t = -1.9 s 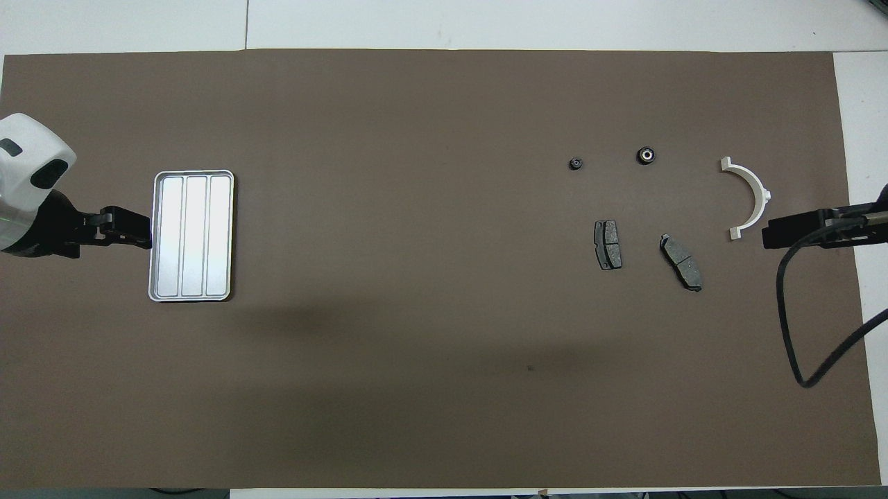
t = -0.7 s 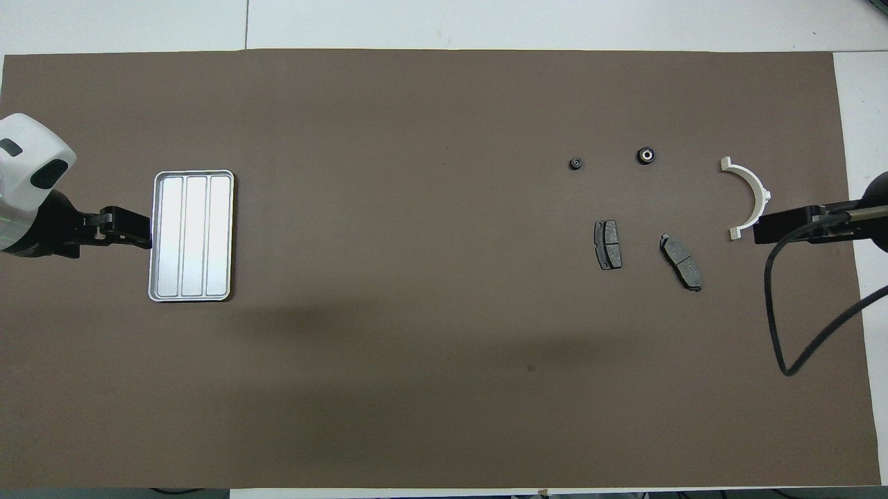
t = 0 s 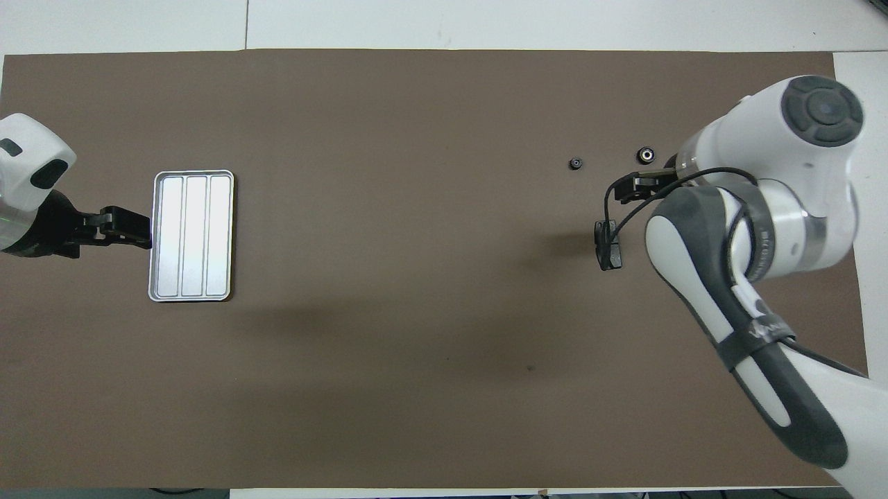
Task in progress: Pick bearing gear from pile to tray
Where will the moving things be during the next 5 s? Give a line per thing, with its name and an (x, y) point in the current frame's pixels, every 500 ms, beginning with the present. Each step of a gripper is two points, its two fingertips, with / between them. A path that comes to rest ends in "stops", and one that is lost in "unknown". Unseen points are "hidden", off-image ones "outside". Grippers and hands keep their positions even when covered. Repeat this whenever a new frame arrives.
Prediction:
robot's right gripper: (677, 197)/(622, 197) (623, 174)/(573, 169) (603, 175)/(557, 167) (599, 169)/(554, 161) (592, 165)/(565, 160) (582, 163)/(570, 161) (589, 173)/(576, 171) (456, 221)/(441, 214) (380, 255)/(368, 247) (385, 246)/(375, 239) (385, 248)/(375, 242)

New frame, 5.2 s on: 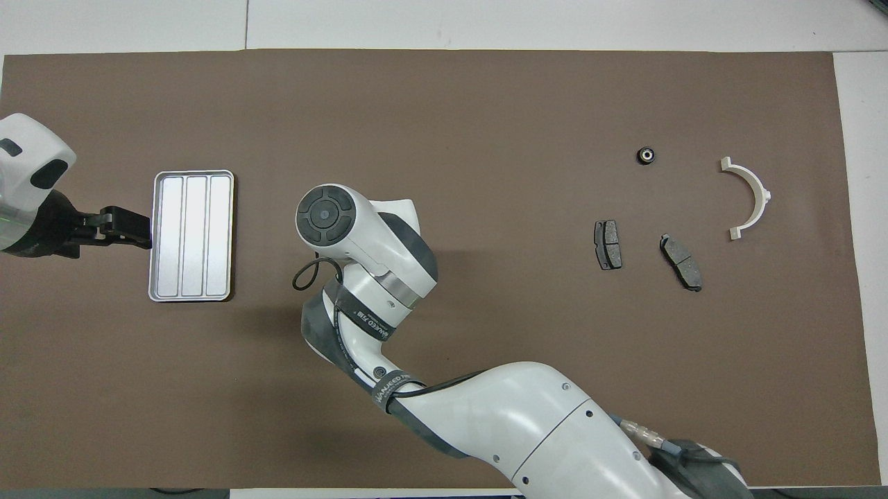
small black bearing gear: hidden (382, 249) (382, 249) hidden (382, 249) (382, 249) hidden hidden hidden (185, 252) (195, 264)
robot's left gripper: (143, 239)/(74, 248) (145, 239)/(76, 248) (304, 225)/(242, 244) (403, 231)/(355, 251) (392, 225)/(352, 243) (391, 230)/(355, 246) (391, 234)/(360, 248) (381, 240)/(368, 246) (297, 224)/(284, 228) (183, 246)/(170, 245) (192, 263)/(180, 263)
robot's right gripper: (392, 252)/(375, 242) (471, 206)/(423, 180) (685, 130)/(626, 124) (681, 154)/(632, 151) (675, 149)/(628, 148) (670, 152)/(623, 152) (656, 153)/(630, 153) (651, 154)/(634, 153) (672, 159)/(652, 160) (500, 215)/(477, 208) (393, 247)/(376, 238)

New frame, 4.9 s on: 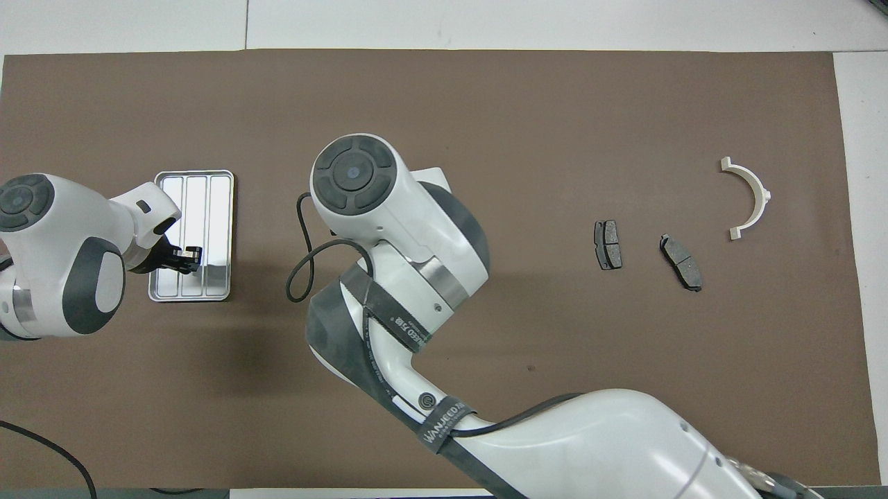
larger black bearing gear with silver centre: hidden hidden hidden hidden (393, 237) (393, 237) (393, 237) (393, 237) hidden (269, 202) (183, 202)
robot's left gripper: (190, 262)/(178, 262) (197, 269)/(185, 269) (200, 269)/(184, 269) (203, 243)/(153, 245) (271, 216)/(222, 232) (364, 213)/(316, 235) (401, 222)/(360, 244) (402, 222)/(369, 240) (395, 229)/(379, 237) (321, 206)/(304, 213) (181, 199)/(162, 201)
robot's right gripper: (401, 248)/(383, 239) (398, 237)/(382, 229) (401, 237)/(384, 228) (430, 237)/(387, 215) (506, 178)/(455, 158) (571, 160)/(516, 148) (663, 135)/(605, 137) (762, 154)/(696, 163) (840, 210)/(759, 220) (845, 233)/(763, 243) (836, 236)/(755, 241)

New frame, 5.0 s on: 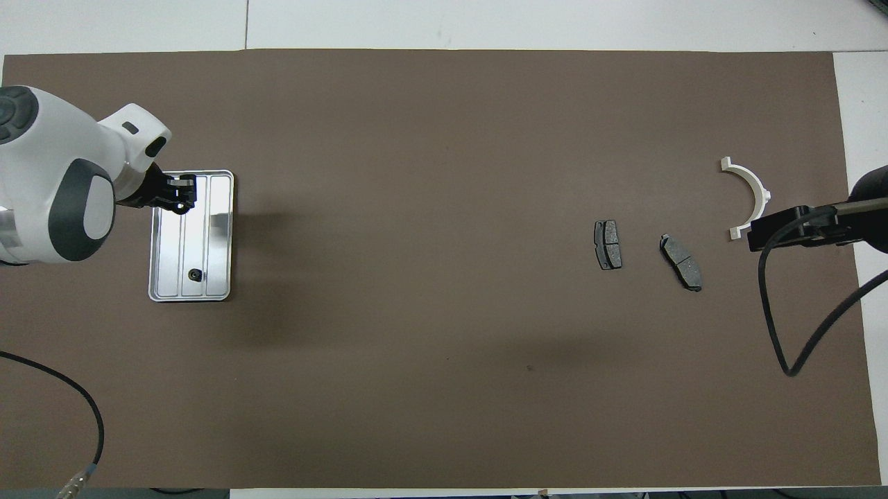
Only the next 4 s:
robot's left gripper: (186, 199)/(167, 202) (188, 197)/(169, 198) (197, 201)/(179, 203) (187, 198)/(139, 205) (123, 212)/(56, 221) (114, 229)/(40, 238) (128, 230)/(55, 237) (133, 225)/(59, 231) (137, 225)/(63, 231)

